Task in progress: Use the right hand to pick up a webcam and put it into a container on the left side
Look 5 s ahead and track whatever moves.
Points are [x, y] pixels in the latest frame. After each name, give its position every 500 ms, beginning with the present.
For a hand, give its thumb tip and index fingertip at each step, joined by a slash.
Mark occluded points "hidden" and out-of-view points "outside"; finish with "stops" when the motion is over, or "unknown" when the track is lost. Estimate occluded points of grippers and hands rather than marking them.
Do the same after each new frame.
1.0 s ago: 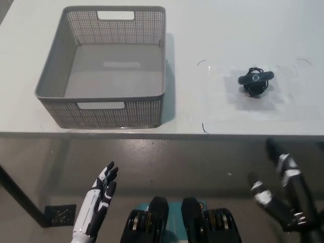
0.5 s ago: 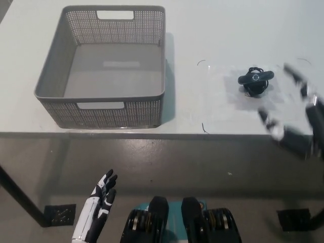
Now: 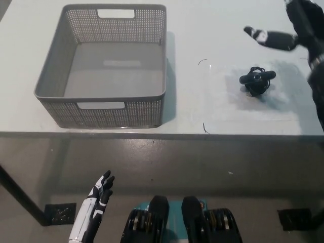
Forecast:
black webcam with coiled cable: [257, 82] [257, 82] [257, 82] [257, 82] [259, 82] [262, 83] [264, 84] [268, 83] [273, 79] [269, 62] [247, 36]
left robot hand: [111, 191]/[109, 171] [111, 191]/[109, 171] [113, 191]/[112, 171] [117, 188]/[115, 167] [118, 184]/[116, 164] [113, 181]/[111, 161] [110, 180]/[107, 160] [108, 179]/[104, 159] [104, 179]/[98, 158] [104, 181]/[96, 161] [106, 184]/[98, 174]
right robot hand: [245, 29]/[277, 0] [241, 8]/[263, 0] [239, 41]/[259, 7] [226, 68]/[243, 41] [223, 83]/[239, 58] [234, 90]/[245, 65] [240, 91]/[250, 67] [254, 86]/[257, 65] [260, 78]/[267, 65] [258, 55]/[262, 44] [240, 24]/[246, 11]

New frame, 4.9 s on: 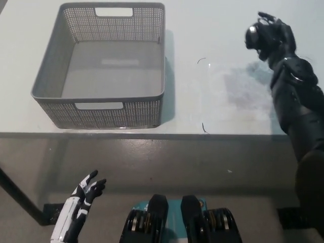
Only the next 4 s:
black webcam with coiled cable: [259, 38] [196, 24] [150, 35] [115, 48] [104, 50] [114, 76] [119, 92] stops
left robot hand: [105, 180]/[97, 171] [110, 200]/[102, 188] [127, 207]/[120, 193] [138, 206]/[134, 192] [146, 205]/[144, 192] [147, 204]/[148, 191] [148, 204]/[151, 191] [140, 202]/[148, 189] [128, 200]/[133, 183]
right robot hand: [252, 28]/[259, 14] [194, 9]/[197, 0] [145, 20]/[146, 4] [105, 28]/[107, 13] [86, 37]/[87, 19] [88, 40]/[99, 7] [112, 14]/[130, 0] [164, 20]/[193, 0] [224, 116]/[254, 80]

